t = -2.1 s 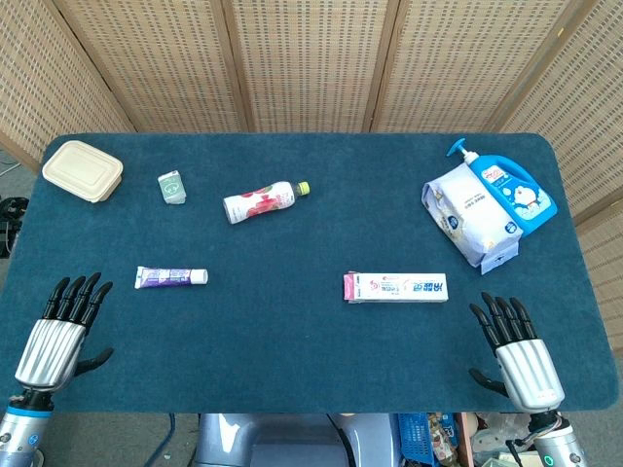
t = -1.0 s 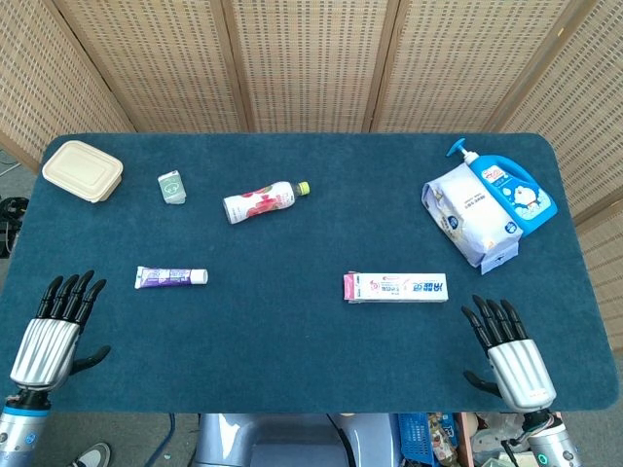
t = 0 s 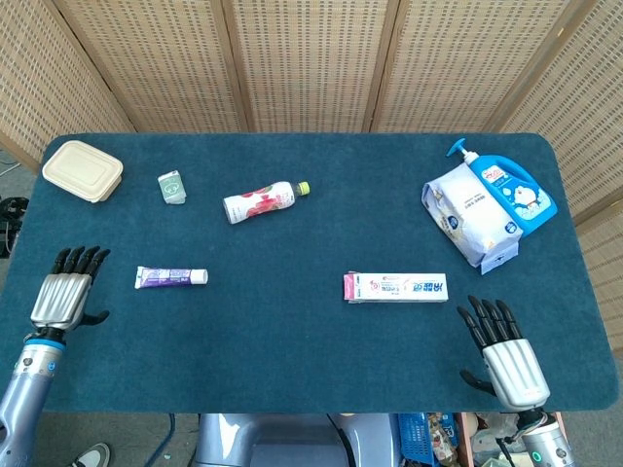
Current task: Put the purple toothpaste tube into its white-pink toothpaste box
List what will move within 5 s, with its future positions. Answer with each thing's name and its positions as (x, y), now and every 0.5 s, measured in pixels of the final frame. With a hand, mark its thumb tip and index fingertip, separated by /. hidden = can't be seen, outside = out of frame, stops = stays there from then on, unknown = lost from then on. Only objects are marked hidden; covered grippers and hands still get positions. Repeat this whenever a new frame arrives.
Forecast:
purple toothpaste tube: (171, 277) (171, 277) (171, 277) (171, 277) (171, 277) (173, 270) (176, 255) (181, 254) (187, 255) stops
left robot hand: (108, 312)/(109, 250) (126, 304)/(131, 253) (147, 300)/(151, 256) (158, 298)/(162, 259) (162, 293)/(165, 261) (163, 279)/(165, 260) (165, 263)/(165, 248) (168, 262)/(171, 247) (175, 263)/(177, 248) stops
right robot hand: (460, 372)/(458, 307) (460, 370)/(458, 307) (460, 370)/(458, 306) (460, 370)/(458, 306) (459, 371)/(457, 306) (460, 370)/(458, 306) (457, 371)/(454, 307) (426, 360)/(418, 294) (404, 341)/(393, 277) (399, 328)/(389, 267) (401, 319)/(392, 260)

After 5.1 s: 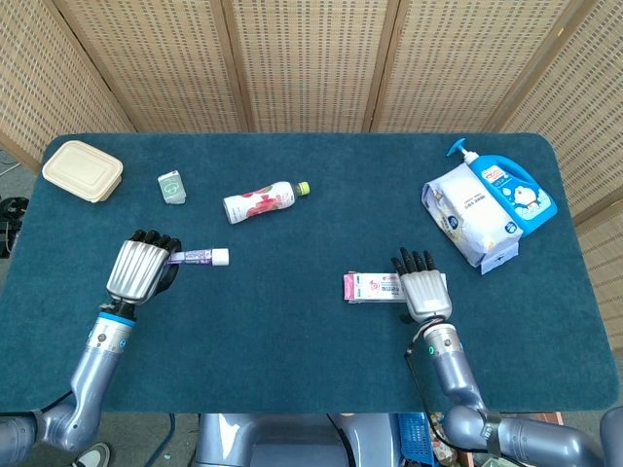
purple toothpaste tube: (189, 257) (188, 256) (187, 256) (190, 257) (206, 266) (229, 280) (237, 286) (250, 290) (262, 292) (277, 297) (294, 299)
white-pink toothpaste box: (395, 287) (395, 287) (396, 290) (389, 292) (371, 294) (350, 297) (342, 301) (339, 305) (334, 307) (329, 310) (323, 314)
left robot hand: (176, 265)/(178, 249) (175, 264)/(178, 249) (174, 264)/(176, 248) (177, 265)/(179, 249) (192, 274)/(195, 258) (214, 286)/(218, 270) (222, 292)/(227, 276) (237, 296)/(241, 280) (245, 298)/(250, 282) (256, 302)/(261, 286) (267, 297)/(276, 277)
right robot hand: (401, 317)/(392, 259) (400, 311)/(394, 261) (402, 308)/(400, 268) (395, 308)/(396, 271) (377, 311)/(381, 275) (356, 315)/(362, 278) (348, 319)/(352, 281) (344, 323)/(349, 284) (342, 326)/(347, 287) (337, 329)/(342, 290) (330, 333)/(334, 293)

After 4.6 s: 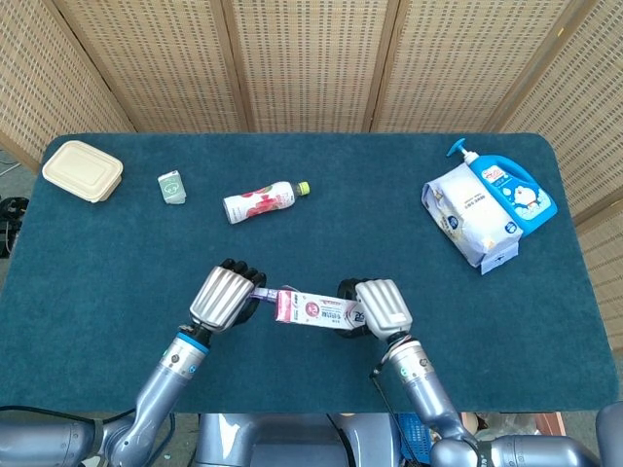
purple toothpaste tube: (282, 297) (297, 300) (301, 304) (298, 301) (301, 288) (316, 252) hidden hidden hidden hidden hidden
white-pink toothpaste box: (327, 311) (322, 314) (322, 317) (322, 315) (327, 306) (347, 282) (367, 266) (387, 269) (413, 295) (416, 312) (417, 316)
left robot hand: (258, 300)/(264, 283) (270, 297)/(279, 275) (273, 301)/(284, 276) (272, 306)/(290, 260) (265, 308)/(286, 246) (244, 305)/(256, 240) (233, 303)/(242, 238) (230, 305)/(240, 241) (220, 310)/(229, 248) (208, 314)/(214, 252) (196, 319)/(197, 256)
right robot hand: (335, 330)/(340, 291) (329, 334)/(333, 294) (326, 337)/(329, 297) (327, 334)/(331, 294) (331, 326)/(338, 288) (342, 303)/(357, 272) (361, 287)/(377, 263) (385, 288)/(397, 256) (417, 313)/(421, 277) (426, 329)/(423, 279) (419, 338)/(419, 279)

